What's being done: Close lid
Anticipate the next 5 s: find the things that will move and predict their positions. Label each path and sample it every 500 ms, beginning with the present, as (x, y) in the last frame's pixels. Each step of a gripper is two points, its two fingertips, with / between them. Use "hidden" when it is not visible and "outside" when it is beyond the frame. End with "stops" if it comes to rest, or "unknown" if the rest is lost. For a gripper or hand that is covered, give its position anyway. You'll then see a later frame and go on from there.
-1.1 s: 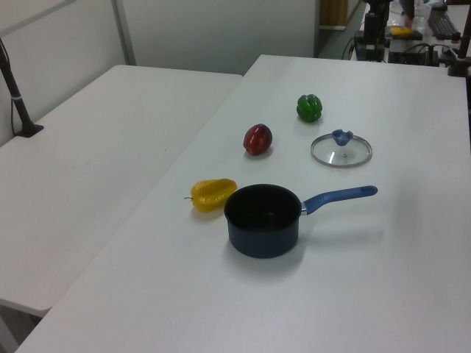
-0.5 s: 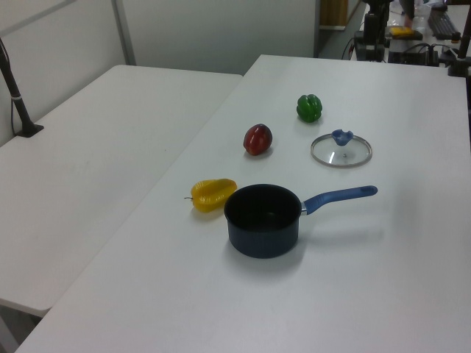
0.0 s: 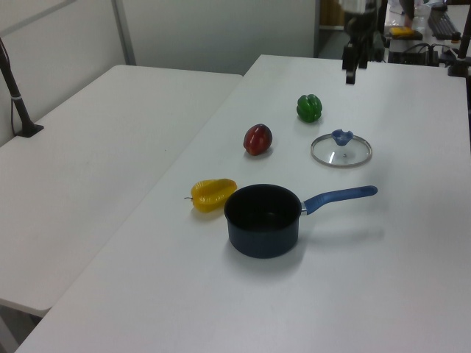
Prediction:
glass lid with blue knob: (341, 149) (341, 149) (341, 149) (342, 148) (344, 133) (326, 129) (295, 154) (270, 182) (262, 194) (264, 198) (265, 201)
gripper: (363, 69)/(351, 83) (354, 111)/(344, 126) (348, 124)/(340, 140) (346, 130)/(340, 143) (349, 126)/(344, 136) (332, 101)/(325, 112) (302, 134)/(297, 148) (270, 164)/(266, 179) (265, 174)/(261, 189) (267, 178)/(264, 193) (269, 179)/(266, 195)

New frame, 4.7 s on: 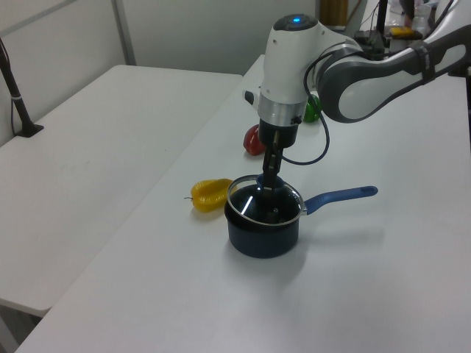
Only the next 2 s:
gripper: (269, 179)/(266, 194) (270, 180)/(266, 196) (270, 183)/(267, 201) (270, 176)/(265, 201) (293, 129)/(287, 152)

